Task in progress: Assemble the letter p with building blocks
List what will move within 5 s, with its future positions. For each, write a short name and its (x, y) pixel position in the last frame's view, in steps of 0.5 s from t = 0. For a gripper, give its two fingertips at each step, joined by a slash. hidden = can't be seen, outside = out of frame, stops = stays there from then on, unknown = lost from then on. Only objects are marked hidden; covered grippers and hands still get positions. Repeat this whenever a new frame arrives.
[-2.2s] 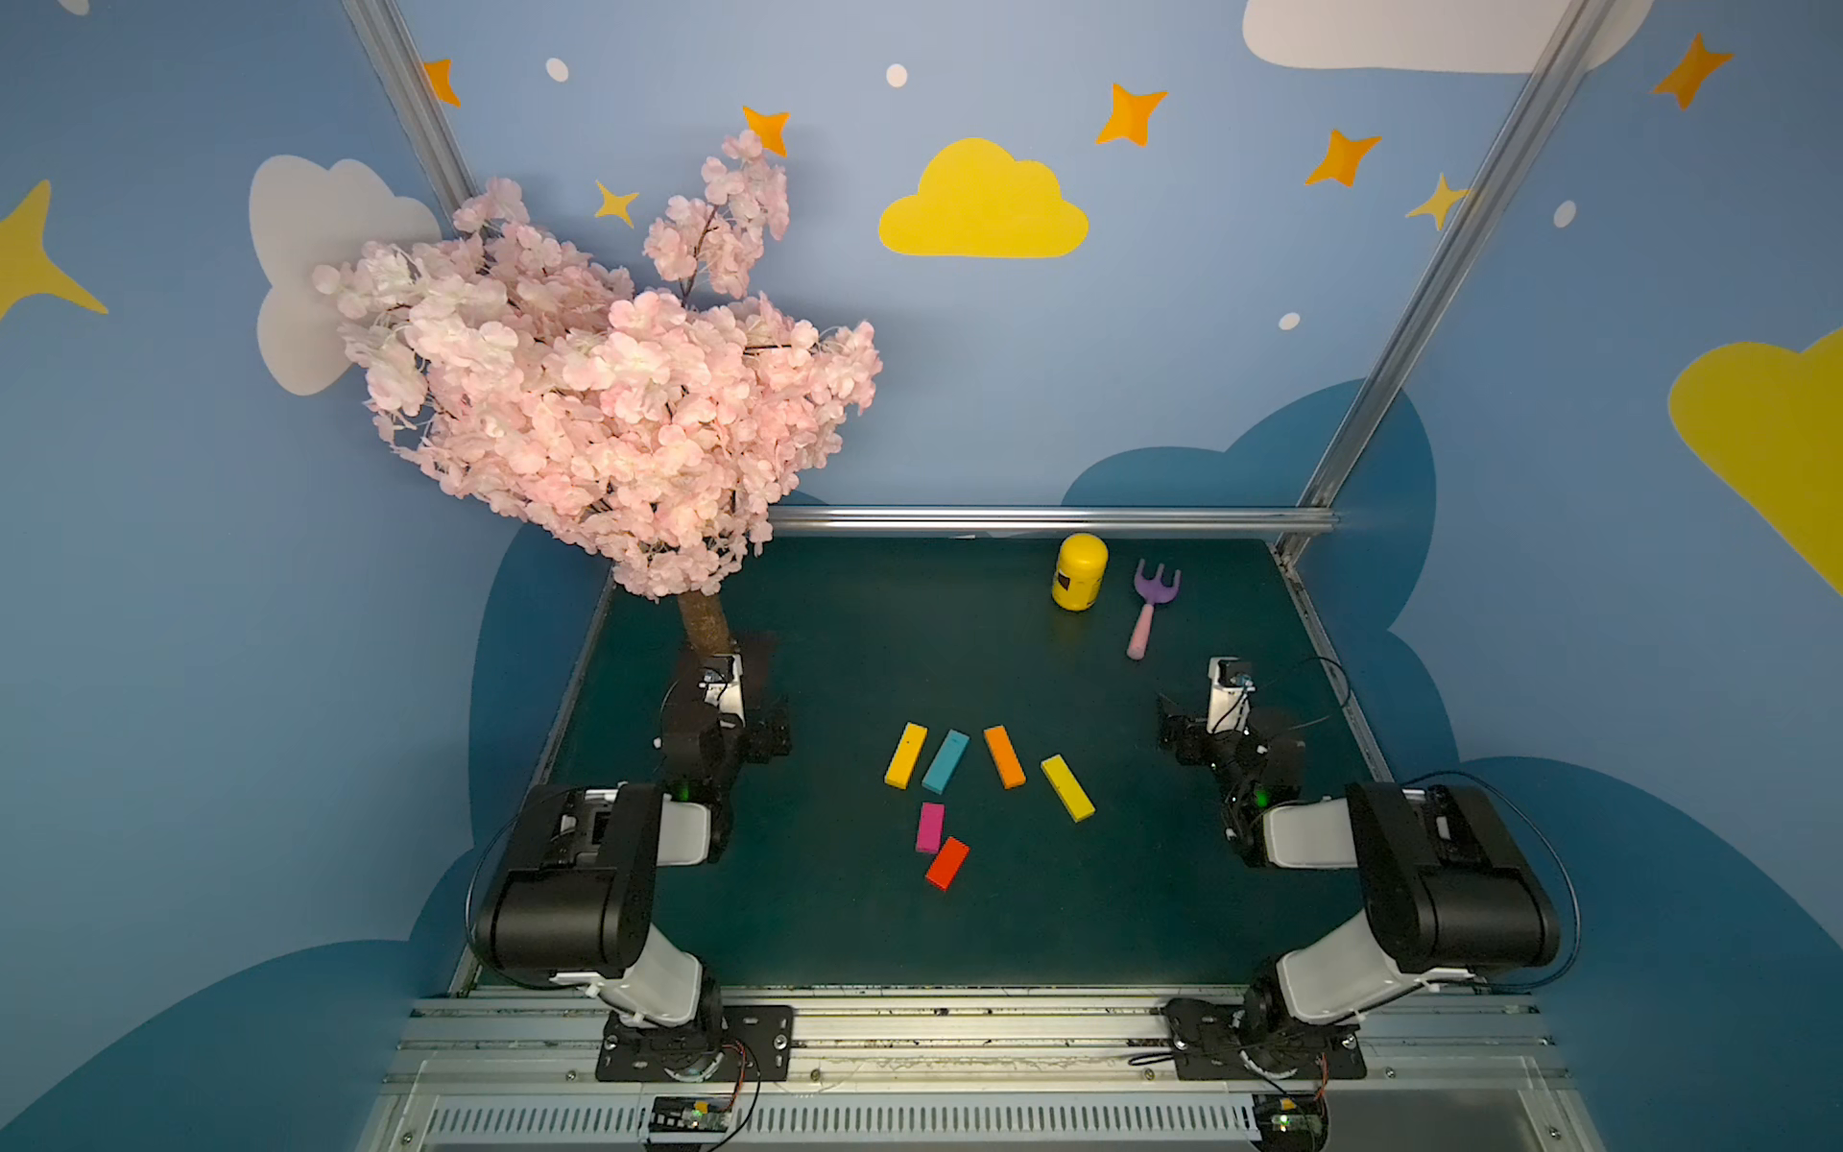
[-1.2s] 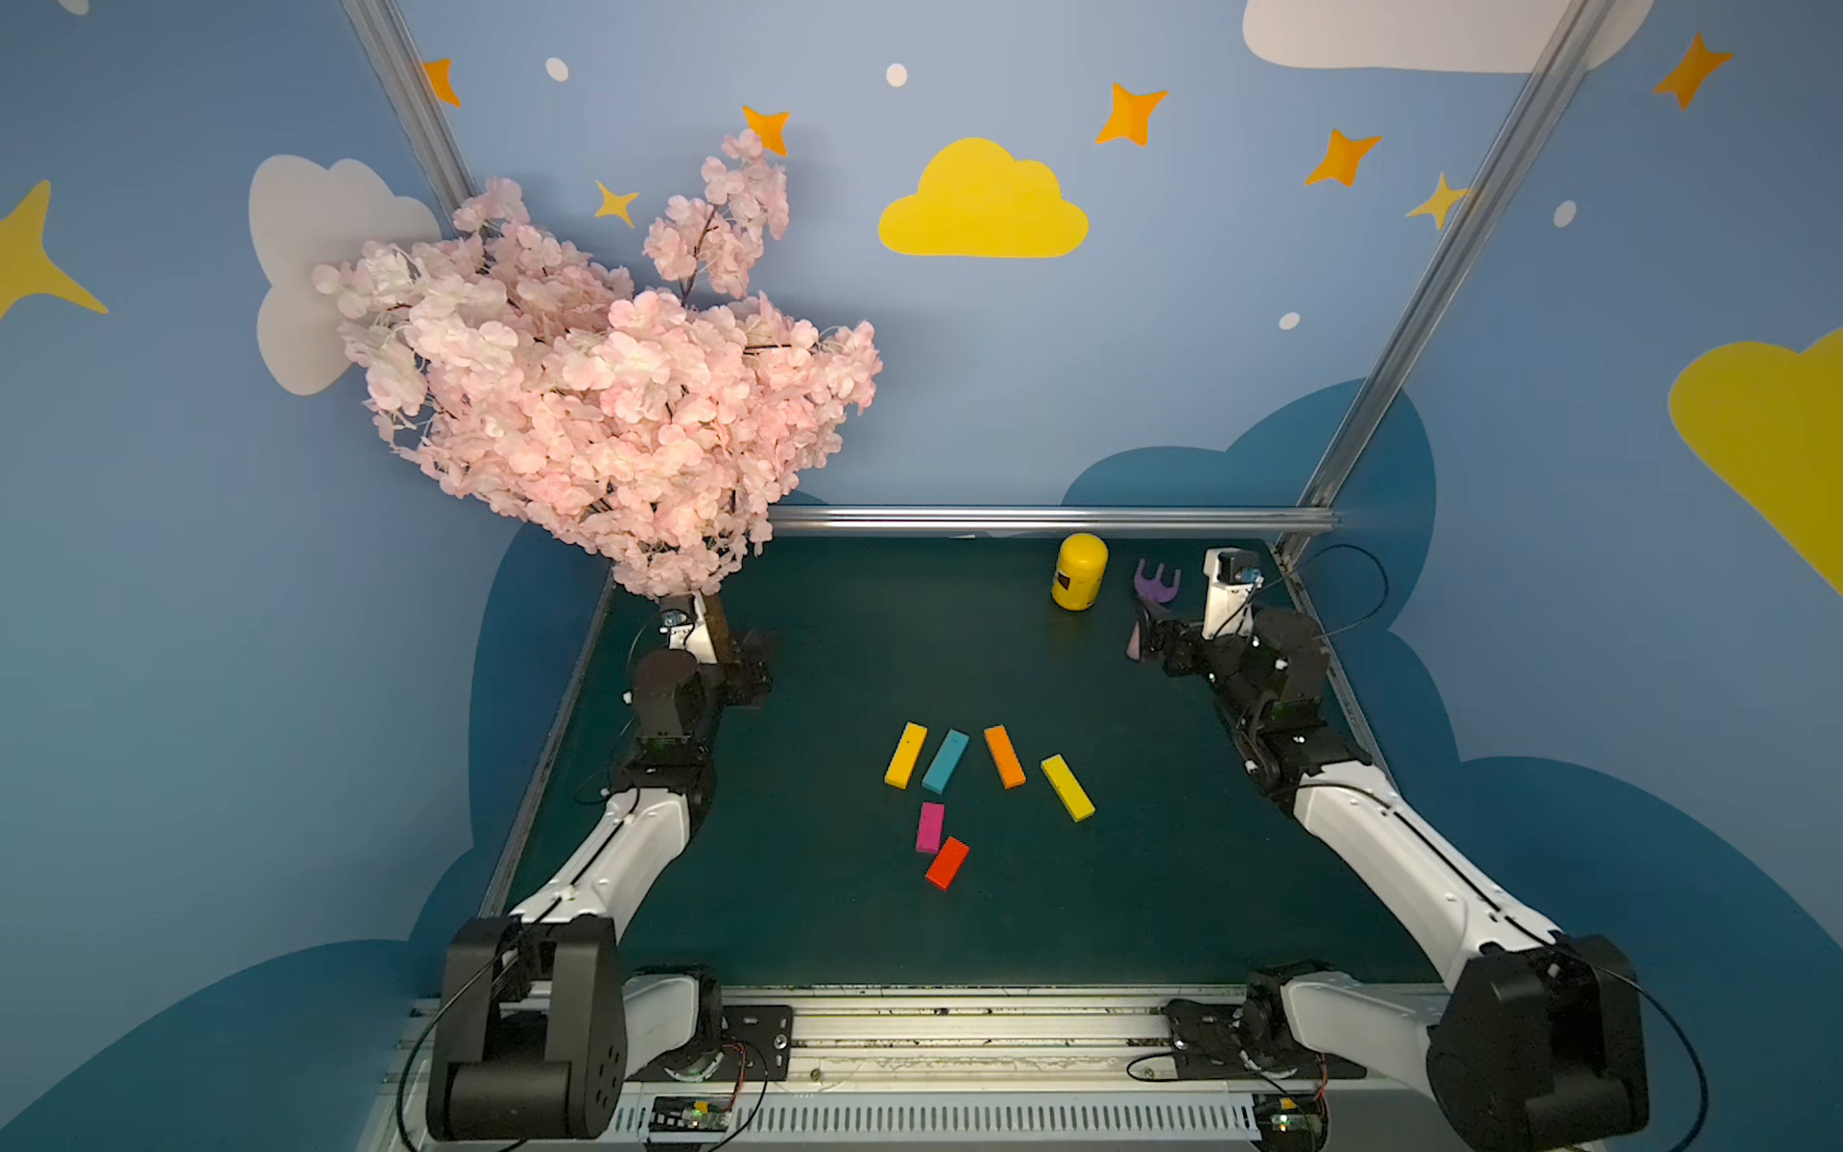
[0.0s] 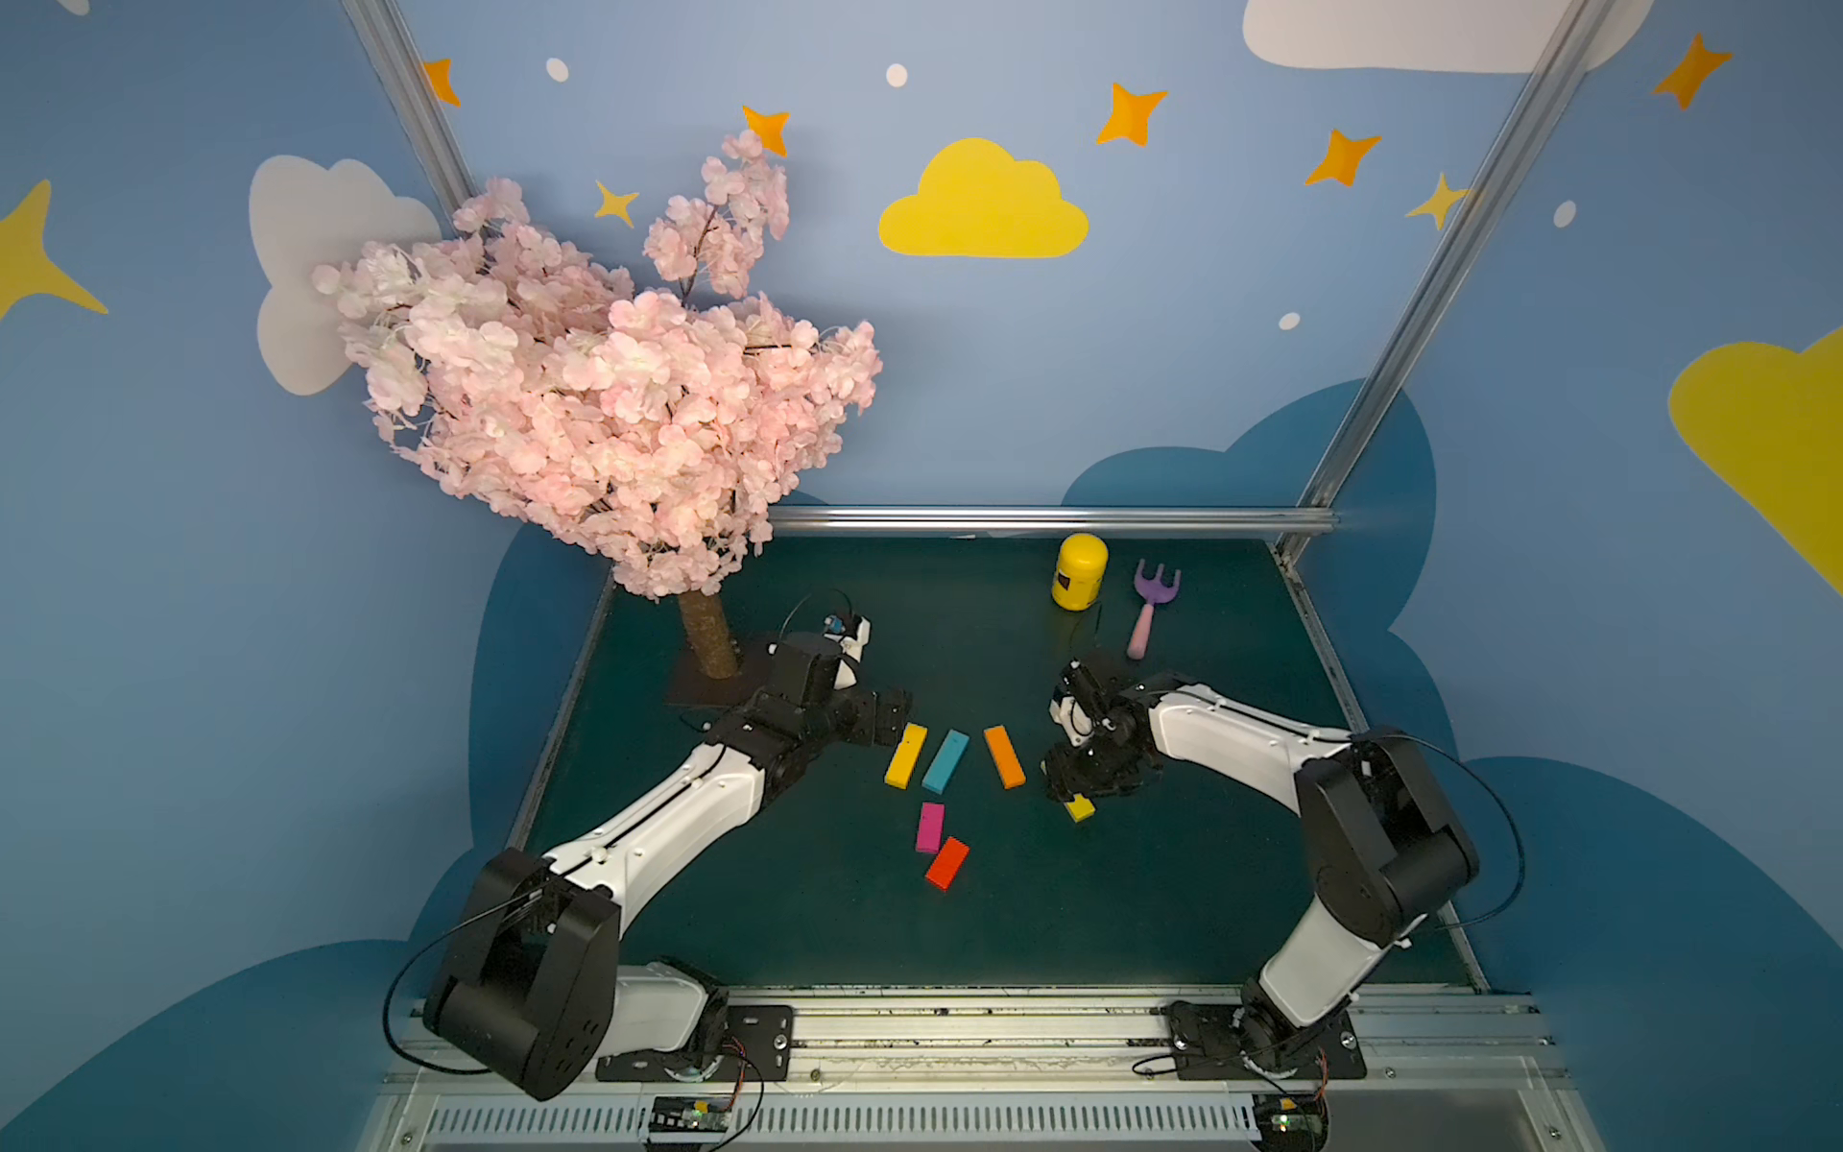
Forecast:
lemon yellow block: (1068, 786) (1044, 775) (1004, 773) (999, 748) (1024, 720) (1023, 725) (1014, 720) (1002, 734) stops
orange block: (1005, 755) (1002, 756) (975, 764) (954, 771) stops
left gripper: (904, 734)/(910, 700) (903, 733)/(908, 698) (898, 735)/(904, 699) (891, 735)/(899, 698) (890, 725)/(898, 685) (890, 726)/(898, 685) (890, 726)/(898, 685) (884, 726)/(893, 685) (890, 723)/(901, 680) (881, 700)/(896, 651) (867, 688)/(875, 639)
right gripper: (1057, 798)/(1083, 775) (1032, 783)/(1059, 768) (994, 780)/(1021, 770) (993, 756)/(1016, 742) (1021, 732)/(1039, 712) (1023, 737)/(1034, 717) (1017, 732)/(1028, 711) (1008, 743)/(1017, 723) (1005, 723)/(1017, 694) (1034, 662)/(1008, 628) (1014, 654)/(991, 619)

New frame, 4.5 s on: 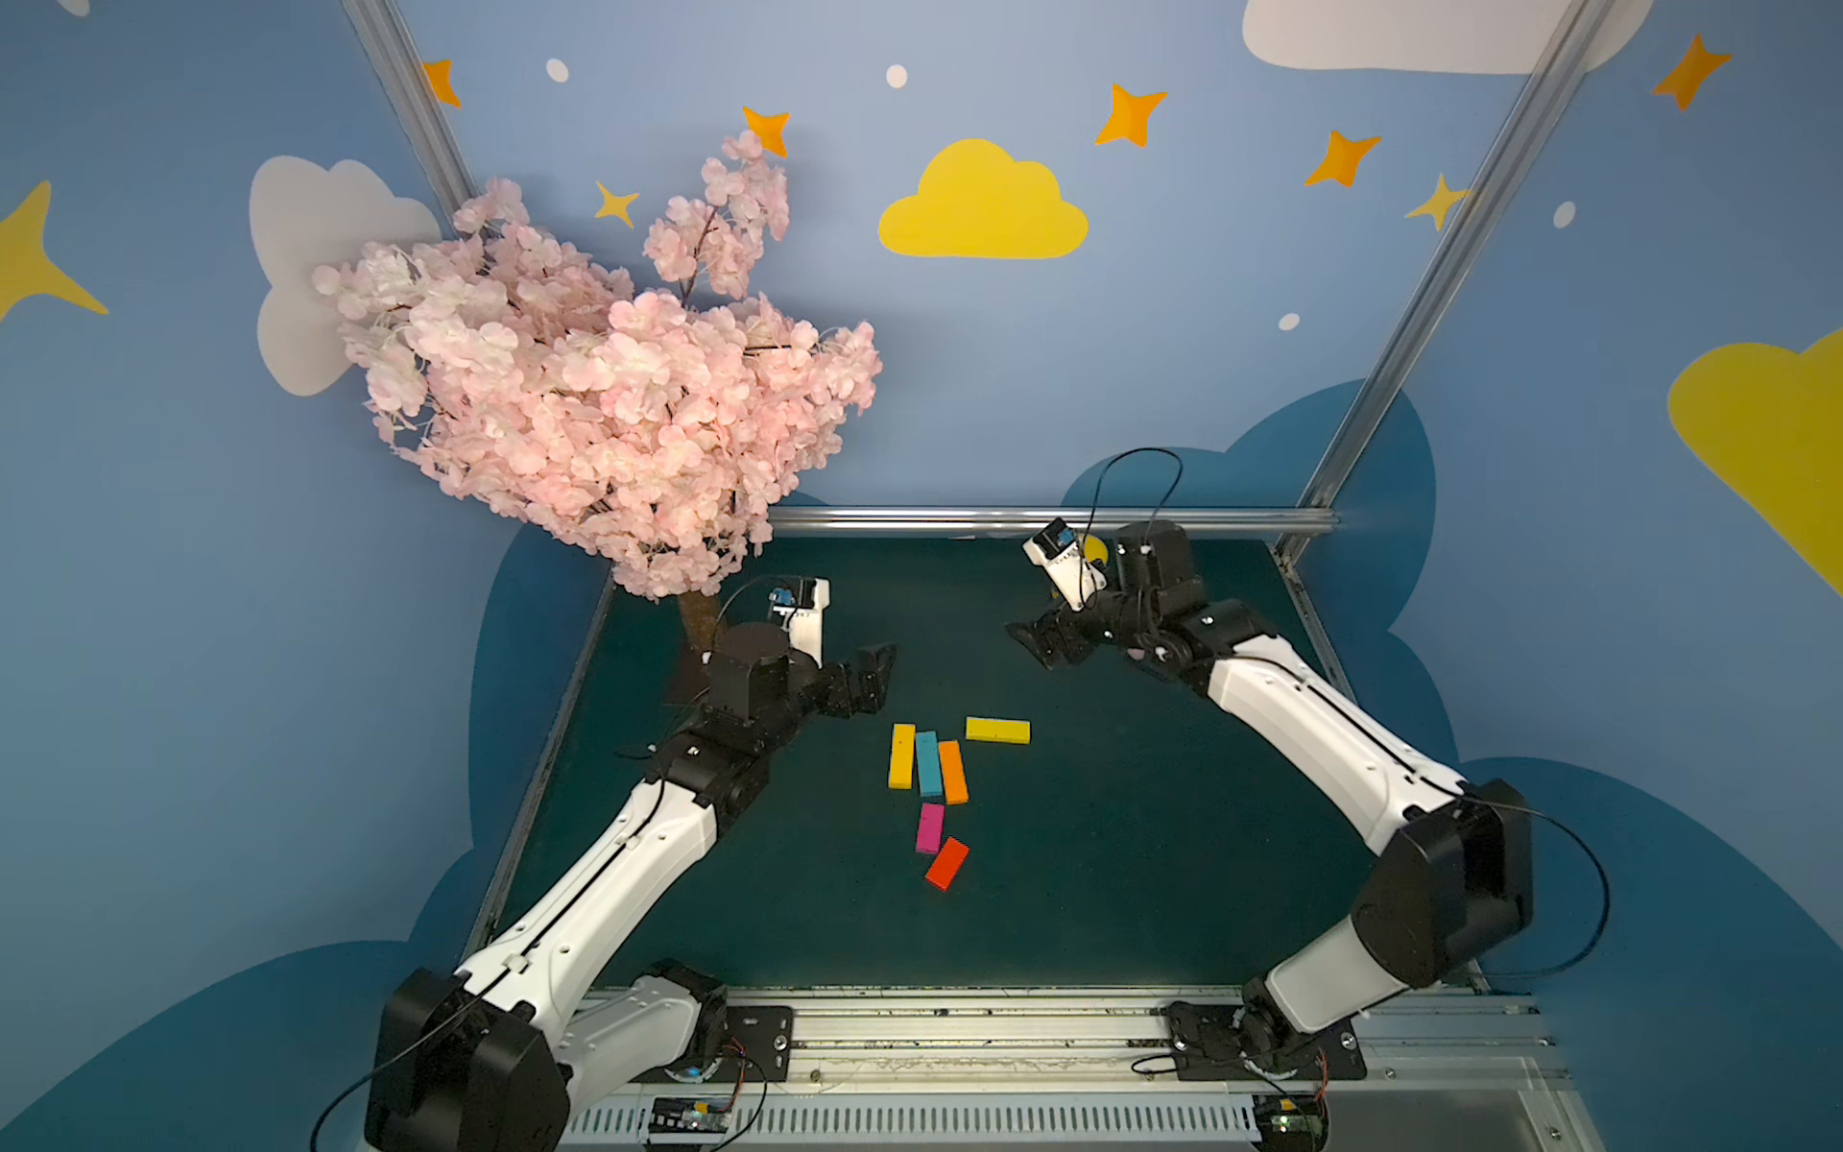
orange block: (953, 772) (953, 772) (953, 772) (953, 772) (953, 772) (953, 772) (957, 765) (961, 759) (1008, 717) hidden (1051, 772)
left gripper: (881, 700)/(896, 651) (867, 688)/(875, 639) (855, 688)/(864, 642) (858, 691)/(867, 648) (849, 694)/(858, 651) (849, 694)/(858, 651) (851, 694)/(858, 651) (852, 694)/(858, 651) (871, 704)/(880, 663) (893, 714)/(905, 674) (896, 714)/(910, 677)
right gripper: (1034, 662)/(1008, 628) (1014, 654)/(991, 619) (959, 783)/(965, 752) (947, 792)/(973, 772) (942, 795)/(979, 780) (939, 792)/(976, 783) (947, 791)/(981, 782) (955, 789)/(987, 781) (1005, 768)/(1036, 760) (1042, 795)/(1074, 792) (1037, 792)/(1068, 789)

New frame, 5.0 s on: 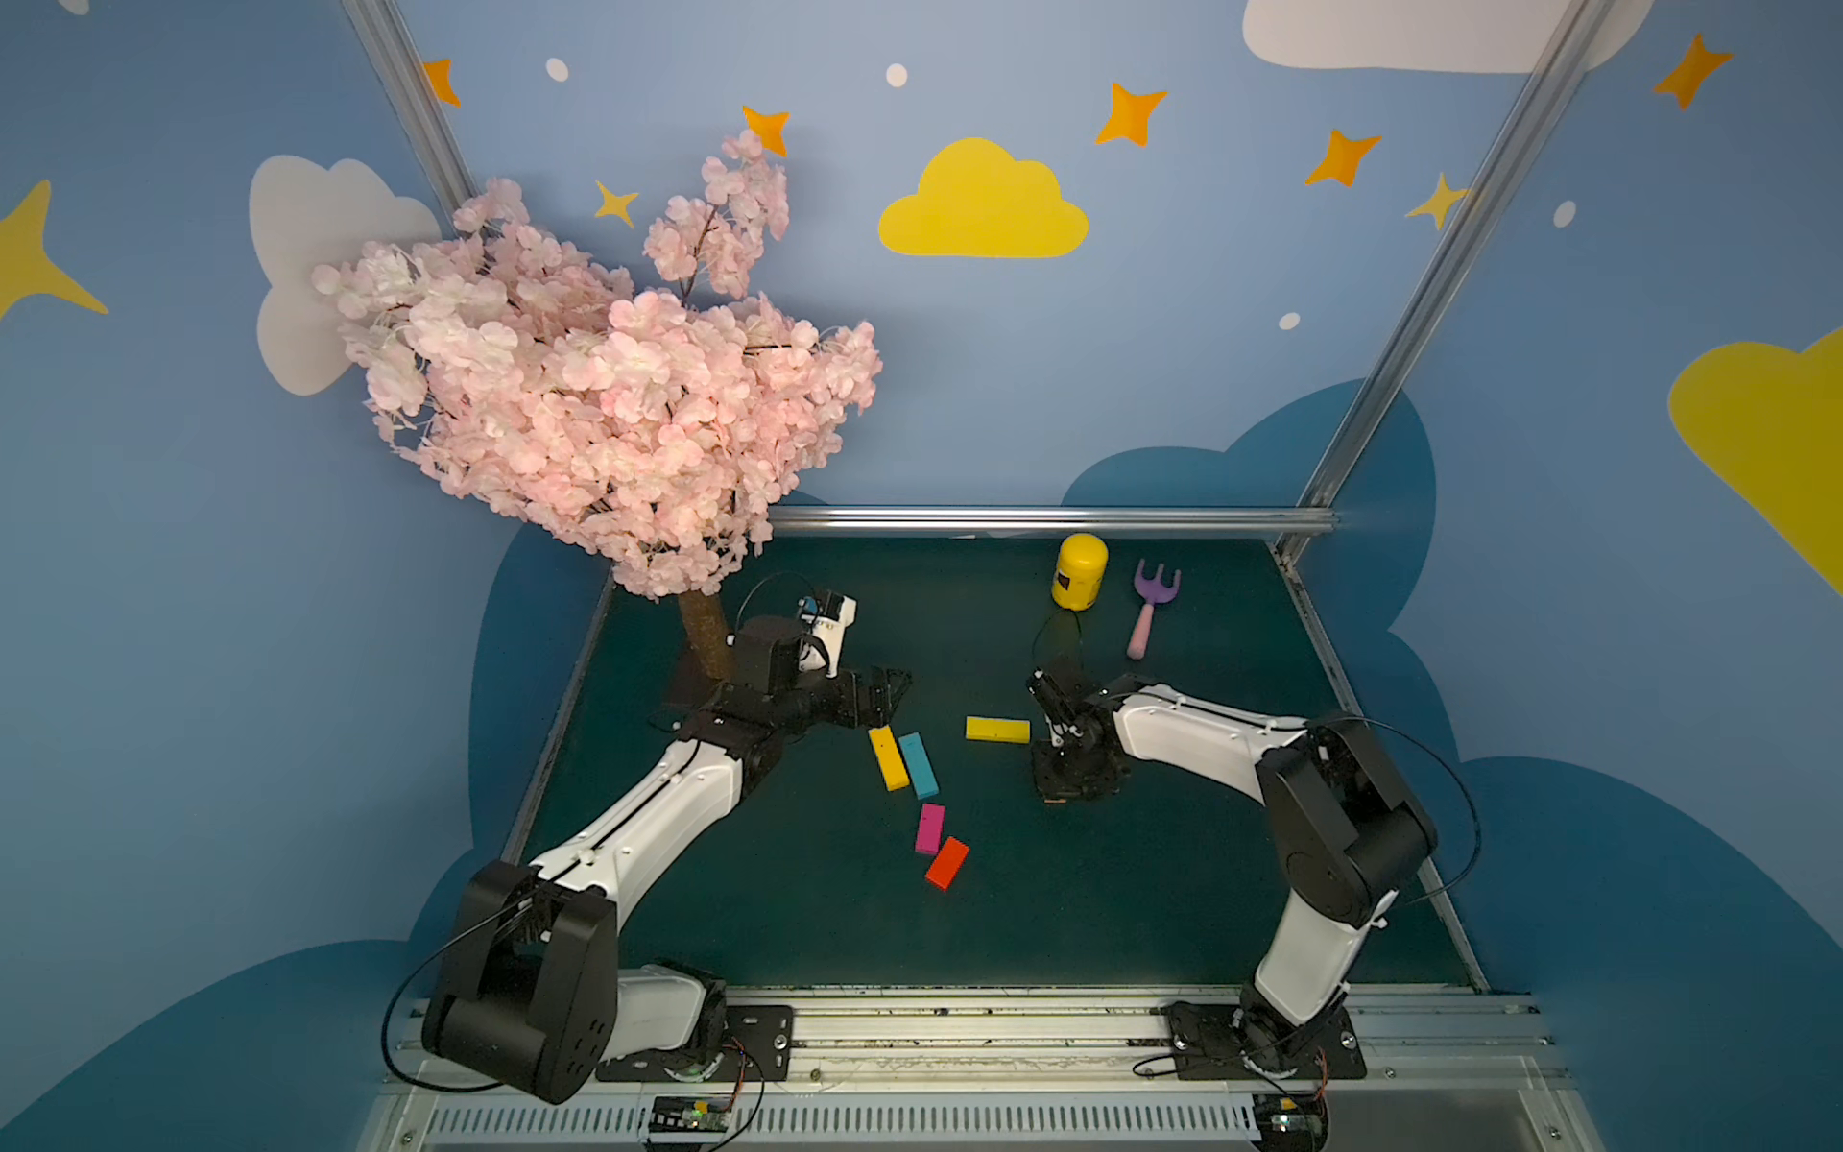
left gripper: (896, 714)/(910, 677) (898, 717)/(913, 677) (898, 717)/(913, 677) (898, 717)/(912, 677) (896, 717)/(910, 677) (898, 717)/(913, 677) (901, 723)/(916, 683) (918, 762)/(934, 728) (915, 773)/(927, 744) (936, 766)/(947, 734) (954, 761)/(966, 729)
right gripper: (1037, 792)/(1068, 789) (1037, 789)/(1068, 787) (1037, 789)/(1068, 786) (1028, 778)/(1060, 775) (1028, 777)/(1060, 774) (1026, 773)/(1061, 770) (1031, 758)/(1066, 750) (1051, 725)/(1056, 687) (1073, 738)/(1073, 697) stops

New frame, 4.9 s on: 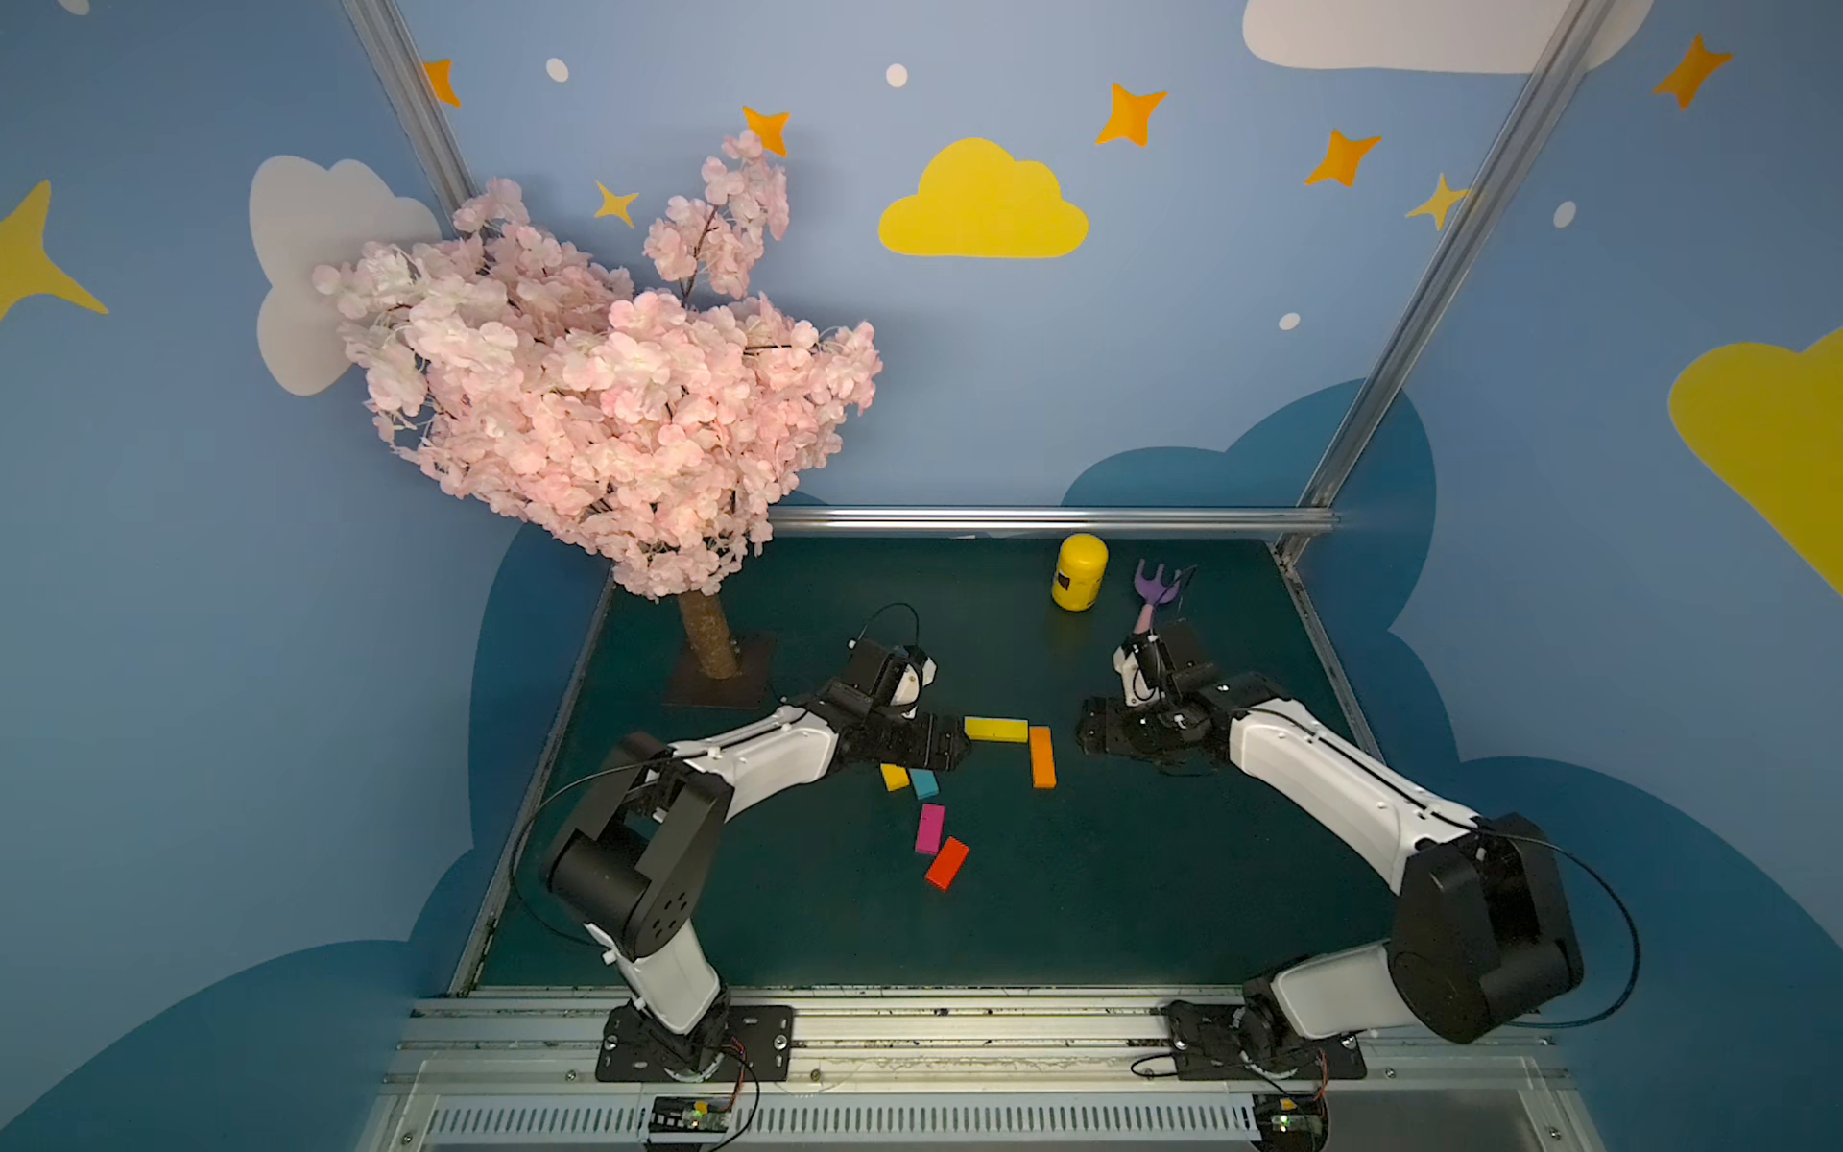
teal block: (919, 766) (919, 766) (919, 766) (919, 766) (919, 766) (919, 766) (919, 766) (920, 764) (933, 760) (967, 784) (983, 796)
left gripper: (956, 766)/(968, 734) (946, 743)/(958, 707) (900, 712)/(907, 673) (859, 697)/(862, 657) stops
right gripper: (1077, 746)/(1083, 706) (1050, 760)/(1053, 721) (992, 771)/(990, 732) (941, 779)/(937, 741) (916, 789)/(924, 752) (914, 789)/(935, 758) (911, 787)/(940, 766) (915, 786)/(943, 771) (933, 795)/(959, 780) (967, 816)/(990, 800) (978, 821)/(1001, 804)

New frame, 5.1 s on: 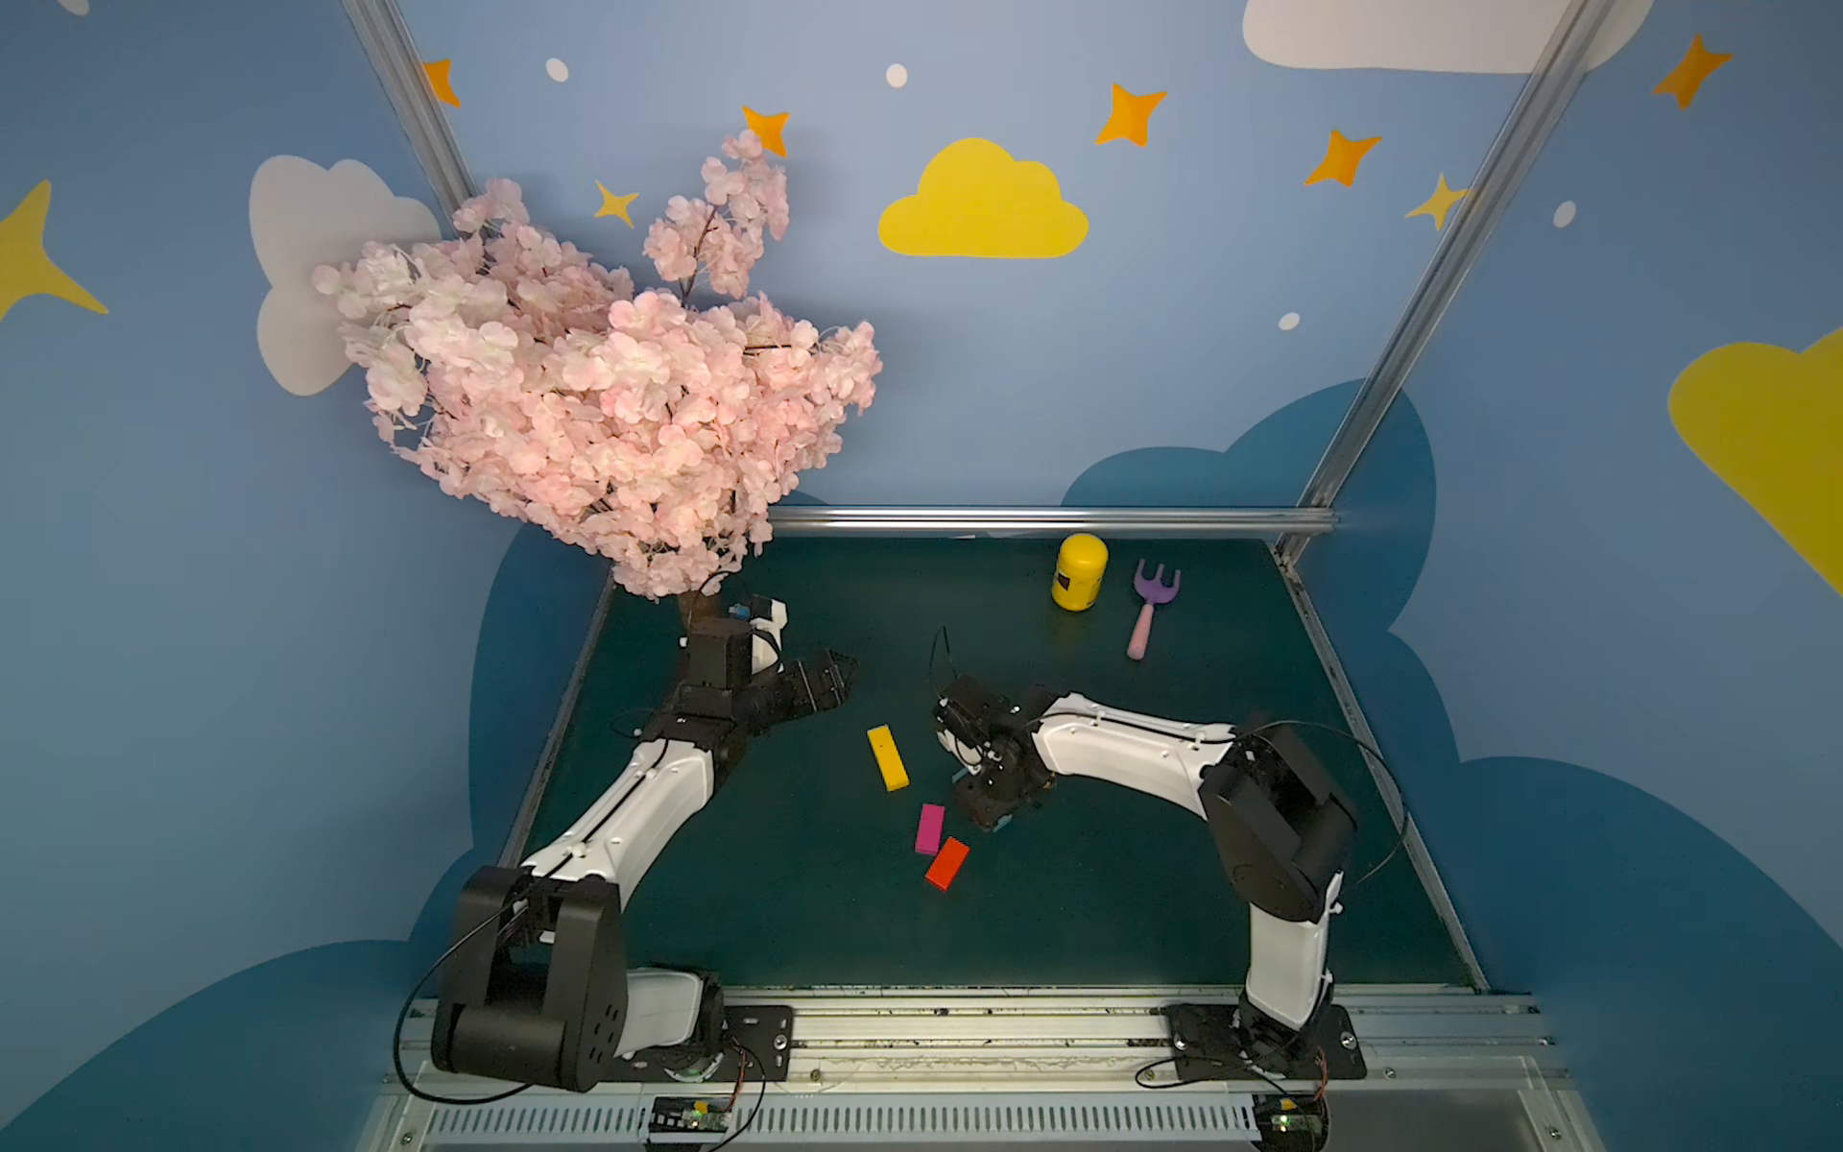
teal block: (985, 798) (982, 801) (982, 801) (983, 799) (994, 803) (1016, 810) stops

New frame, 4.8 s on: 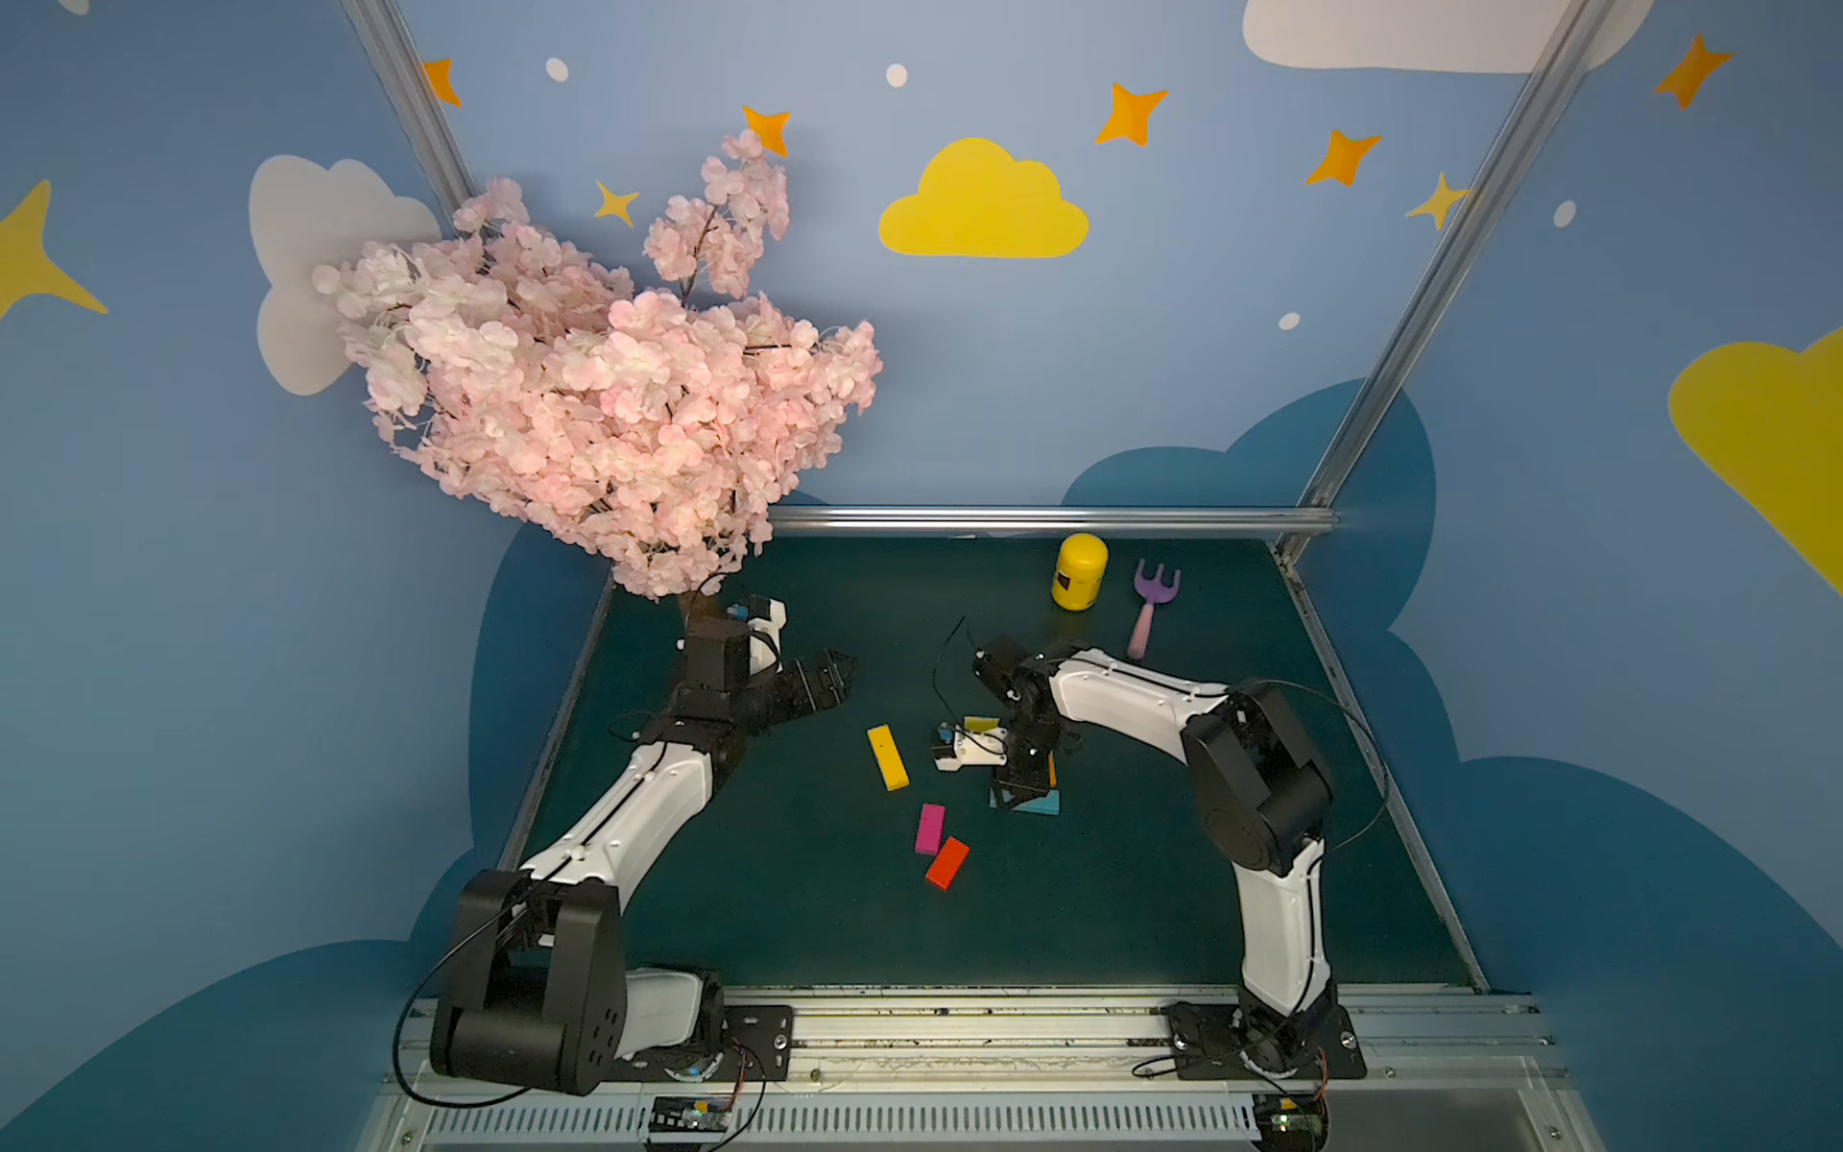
left gripper: (844, 700)/(849, 660) (844, 700)/(849, 660) (844, 700)/(849, 660) (847, 701)/(854, 662) (849, 703)/(858, 665) (888, 730)/(893, 696) (916, 752)/(921, 720) (901, 752)/(920, 722) (871, 750)/(914, 731) (849, 745)/(908, 738) (845, 753)/(903, 744)
right gripper: (1002, 806)/(1011, 786) (999, 806)/(1009, 782) (996, 806)/(1008, 778) (1011, 769)/(1005, 740) (1025, 732)/(1002, 703) (1059, 720)/(1037, 693) (1089, 710)/(1069, 684) stops

